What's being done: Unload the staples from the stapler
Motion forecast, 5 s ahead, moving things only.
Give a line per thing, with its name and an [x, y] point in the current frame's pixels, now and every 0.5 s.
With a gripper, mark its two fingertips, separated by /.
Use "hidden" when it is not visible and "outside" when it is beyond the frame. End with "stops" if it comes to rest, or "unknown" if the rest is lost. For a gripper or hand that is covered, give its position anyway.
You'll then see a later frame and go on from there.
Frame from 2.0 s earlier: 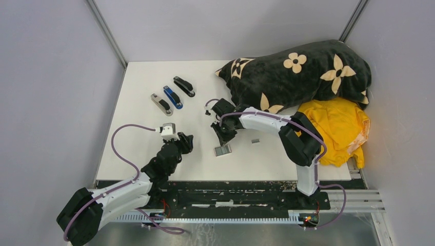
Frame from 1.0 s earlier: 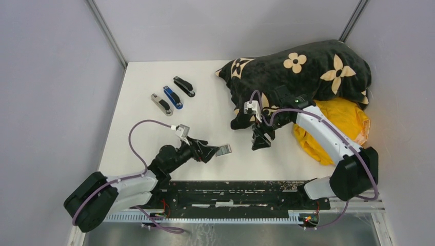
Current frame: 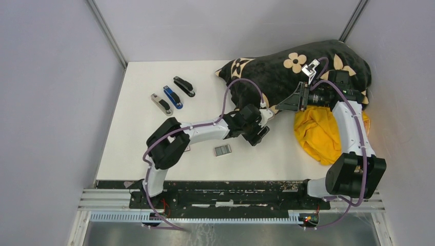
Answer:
silver staple strip: hidden hidden hidden hidden [251, 144] [240, 138] [237, 132] [239, 131] [240, 133] stops
robot's left gripper: [252, 133]/[260, 142] [251, 138]/[256, 145] [253, 139]/[255, 143] [254, 141]/[255, 143] [250, 146]/[251, 147] [237, 141]/[238, 141] [235, 134]/[235, 135] [239, 135]/[240, 135] stops
robot's right gripper: [276, 106]/[278, 105] [275, 107]/[277, 106] [275, 106]/[277, 105] [275, 107]/[277, 106] [272, 109]/[275, 108] [260, 122]/[261, 116] [251, 131]/[249, 123] [242, 134]/[241, 129] [241, 133]/[240, 128] stops

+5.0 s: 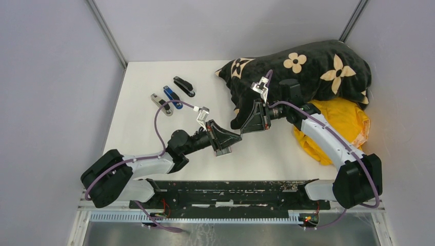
silver staple strip: [241, 135] [240, 137] [230, 159] [221, 148] [222, 146] [224, 146] [225, 147] stops
robot's left gripper: [241, 136]/[241, 137] [223, 135]/[226, 137] [194, 145]/[200, 145] stops
robot's right gripper: [241, 131]/[240, 130] [239, 132]/[239, 131] [227, 155]/[227, 154] [221, 147]/[222, 146] [220, 144]/[222, 143] [223, 144]/[224, 143] [223, 144]/[225, 143] [225, 145]/[226, 144] stops

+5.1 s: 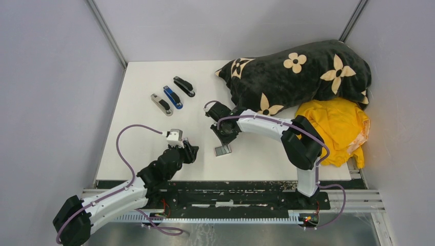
robot's left gripper: [192, 146]/[197, 146] [192, 146]/[197, 146] [192, 146]/[197, 146] [192, 146]/[197, 146] [192, 146]/[197, 146] [192, 146]/[197, 146] [192, 146]/[197, 146] [192, 146]/[197, 146] [194, 145]/[203, 146] [211, 146]/[214, 147] [214, 148]/[218, 148]
robot's right gripper: [224, 144]/[227, 142] [220, 140]/[221, 140] [221, 144]/[222, 143] [221, 144]/[223, 143] [222, 145]/[224, 144] [224, 147]/[226, 146] [226, 147]/[228, 146] [228, 147]/[229, 146] [226, 144]/[229, 141] [234, 133]/[236, 130] [234, 136]/[235, 134]

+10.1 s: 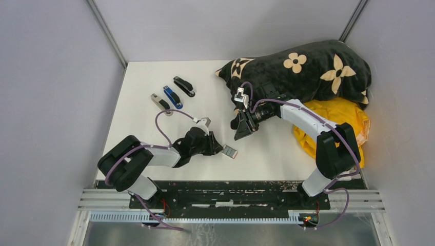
white and red staple box sleeve: hidden hidden hidden hidden [185, 145] [185, 145] hidden [193, 143] [197, 144] [200, 144] [201, 144]
robot's left gripper: [220, 148]/[222, 148] [222, 147]/[224, 147] [223, 150]/[224, 150] [215, 144]/[218, 145] [176, 140]/[187, 135] [180, 147]/[190, 141] [199, 149]/[208, 145] [181, 134]/[193, 131] [182, 138]/[190, 135] [193, 144]/[199, 143] [190, 147]/[197, 146]
robot's right gripper: [234, 138]/[236, 137] [235, 138]/[236, 137] [236, 138]/[238, 135] [240, 139]/[241, 134] [241, 145]/[240, 132] [241, 145]/[240, 132] [241, 145]/[241, 132] [242, 146]/[241, 133] [242, 146]/[240, 133] [243, 153]/[240, 138] [238, 162]/[231, 144]

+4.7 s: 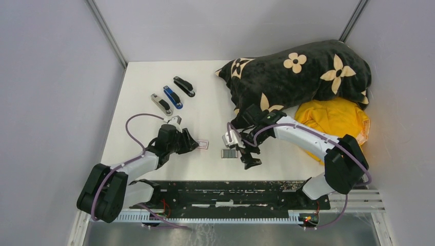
small tray of staples: [230, 154] [230, 154] [230, 154] [228, 151] [226, 150] [223, 148] [218, 145] [213, 143] stops
robot's right gripper: [245, 167]/[237, 150] [235, 162]/[230, 145] [231, 162]/[229, 148] [228, 158]/[227, 148] [228, 156]/[227, 149] [223, 153]/[222, 147] [217, 150]/[216, 143] [215, 148]/[214, 141] [216, 146]/[215, 140] stops

